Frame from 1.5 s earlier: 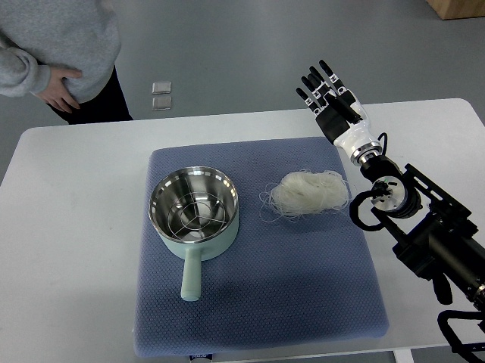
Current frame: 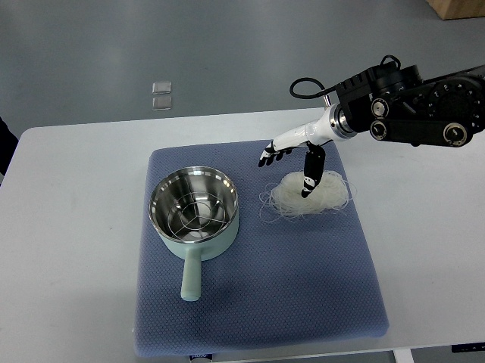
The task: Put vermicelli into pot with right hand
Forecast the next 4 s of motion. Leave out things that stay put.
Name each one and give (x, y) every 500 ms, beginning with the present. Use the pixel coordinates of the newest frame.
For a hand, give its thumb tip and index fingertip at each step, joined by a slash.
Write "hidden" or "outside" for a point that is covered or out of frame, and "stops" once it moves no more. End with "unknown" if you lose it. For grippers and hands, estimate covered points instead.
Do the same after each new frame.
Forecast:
white vermicelli bundle: (308, 194) (310, 169) (312, 144) (314, 119) (250, 147) (198, 173) (198, 187) (198, 201) (200, 203)
right robot hand: (305, 195)/(261, 165) (310, 173)/(272, 142) (316, 151)/(283, 120) (321, 129)/(294, 98) (256, 156)/(229, 124) (202, 180)/(174, 147) (195, 190)/(160, 151) (189, 199)/(145, 156) (171, 169)/(134, 116)

